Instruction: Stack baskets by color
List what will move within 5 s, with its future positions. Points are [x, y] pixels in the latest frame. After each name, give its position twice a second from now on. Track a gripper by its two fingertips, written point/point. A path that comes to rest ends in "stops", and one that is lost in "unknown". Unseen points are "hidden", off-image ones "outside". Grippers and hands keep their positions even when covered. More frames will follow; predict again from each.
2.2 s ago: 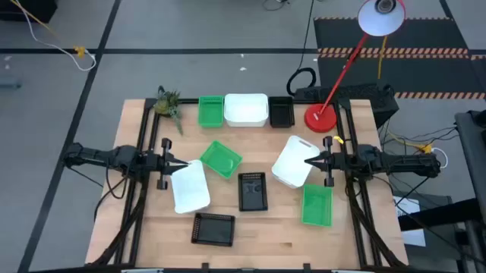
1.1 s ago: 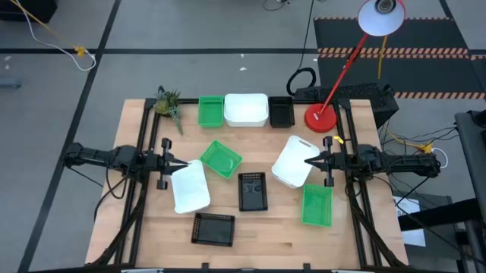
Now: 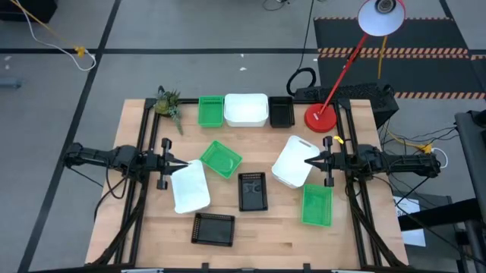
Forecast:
robot's left gripper: [188, 164]/[188, 166] [188, 164]/[188, 166] [188, 164]/[188, 166] [188, 164]/[188, 166] [188, 162]/[187, 164] [178, 149]/[178, 151] [185, 143]/[185, 146] [199, 149]/[199, 152] [210, 156]/[210, 159] [211, 157]/[211, 159] [214, 159]/[213, 164]
robot's right gripper: [305, 161]/[305, 161] [305, 161]/[305, 161] [305, 161]/[305, 161] [305, 161]/[305, 161] [305, 161]/[305, 161] [305, 161]/[305, 161] [305, 161]/[305, 161] [305, 160]/[305, 160] [313, 152]/[313, 152] [307, 149]/[307, 149] [294, 156]/[294, 156]

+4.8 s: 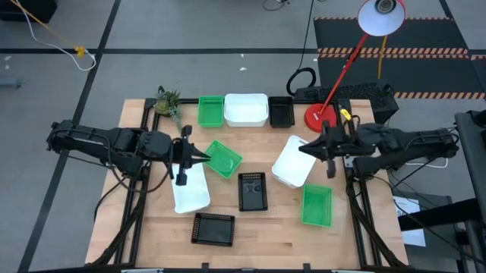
green plastic basket: [221, 159] [221, 159] [221, 159] [221, 159] [221, 159] [220, 159] [219, 158] [220, 158] [220, 158] [223, 152] [219, 149]
robot's left gripper: [211, 157]/[211, 159] [217, 161]/[216, 174] [222, 165]/[220, 176] [225, 165]/[222, 177] [224, 168]/[221, 177] [219, 175]/[219, 175] [220, 170]/[216, 176] [229, 165]/[231, 175] [228, 163]/[232, 173] [228, 166]/[228, 166] [221, 161]/[221, 162]
robot's right gripper: [297, 151]/[297, 151] [290, 168]/[290, 168] [280, 181]/[280, 181] stops

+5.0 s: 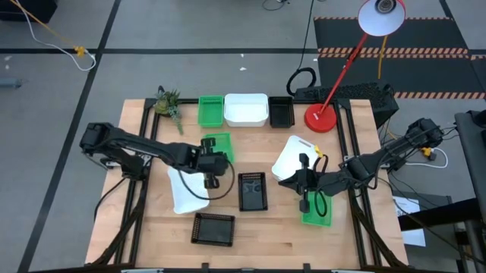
green plastic basket: [219, 149] [215, 132] [211, 114] [210, 106] [210, 107] stops
robot's left gripper: [221, 161]/[221, 162] [209, 142]/[209, 143] [208, 127]/[208, 127] [210, 120]/[210, 120] [208, 117]/[208, 118] [211, 119]/[211, 120] [210, 117]/[210, 121] [212, 112]/[215, 122] [218, 138]/[221, 147] [222, 146]/[223, 156] [222, 146]/[224, 156]
robot's right gripper: [278, 183]/[278, 183] [278, 183]/[278, 183] [278, 183]/[278, 183] [278, 183]/[278, 183] [278, 183]/[278, 183] [278, 183]/[278, 183] [278, 183]/[278, 183] [278, 183]/[278, 183] [276, 179]/[276, 179] [273, 179]/[273, 179] [285, 179]/[287, 173]

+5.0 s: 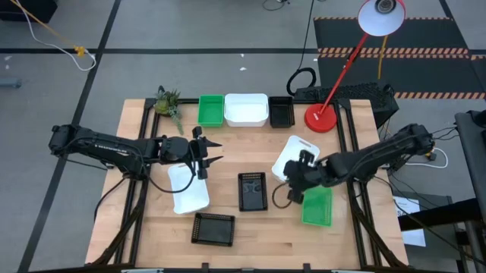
white plastic basket: [295, 162] [295, 162] [295, 162] [287, 163] [278, 165] [268, 166] [266, 170] [265, 173] [265, 177] [261, 173] [256, 162]
robot's left gripper: [222, 146]/[224, 156] [222, 146]/[224, 156] [222, 146]/[224, 156] [223, 146]/[224, 156] [226, 145]/[227, 156] [242, 174]/[239, 186] [257, 183]/[250, 196] [256, 181]/[250, 190] [254, 187]/[251, 189] [250, 187]/[250, 187] [250, 175]/[250, 175]
robot's right gripper: [285, 179]/[287, 173] [299, 185]/[301, 178] [293, 187]/[294, 180] [292, 184]/[292, 184] [288, 189]/[288, 189] [285, 186]/[285, 186] [288, 191]/[288, 191] [288, 191]/[288, 191] [288, 191]/[288, 191] [280, 189]/[277, 185] [276, 192]/[276, 177]

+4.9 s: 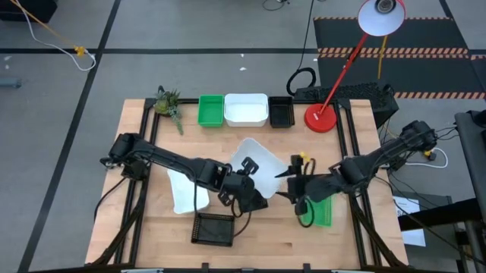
white plastic basket: [257, 168] [252, 134] [243, 93] [244, 94] [244, 95] [245, 98] [247, 103] [247, 105] stops
robot's left gripper: [251, 180]/[250, 181] [250, 147]/[249, 147] [247, 111]/[247, 111] [248, 108]/[248, 108] [249, 108]/[249, 109] [248, 115]/[248, 115] [248, 116]/[248, 116] [248, 114]/[248, 117] [248, 110]/[248, 118] [242, 117]/[243, 126] [229, 164]/[228, 174]
robot's right gripper: [276, 192]/[275, 177] [285, 198]/[287, 185] [289, 194]/[291, 184] [289, 193]/[292, 184] [289, 193]/[292, 184] [289, 193]/[292, 184] [289, 193]/[292, 184] [289, 193]/[292, 184] [289, 193]/[292, 184] [289, 193]/[292, 184] [288, 197]/[290, 187]

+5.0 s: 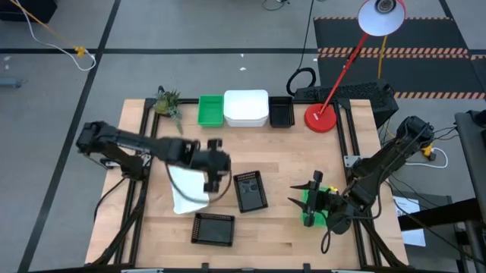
black plastic basket: [251, 191] [251, 191] [250, 190] [250, 189] [250, 188] [251, 185] [258, 176] [272, 151] [282, 125] [290, 107] [287, 99]
robot's left gripper: [229, 164]/[228, 174] [222, 188]/[222, 199] [225, 196]/[225, 206] [225, 196]/[225, 206] [226, 197]/[226, 207] [226, 197]/[225, 207] [225, 197]/[225, 207] [228, 189]/[228, 199] [228, 187]/[228, 197] [229, 182]/[230, 191] [229, 182]/[230, 191]
robot's right gripper: [288, 197]/[290, 187] [277, 202]/[278, 192] [262, 210]/[261, 201] [253, 211]/[252, 204] [254, 205]/[254, 205] [254, 203]/[254, 200] [261, 193]/[261, 193] [277, 166]/[277, 166] [286, 139]/[286, 139] [293, 122]/[293, 121] [289, 113]/[289, 113]

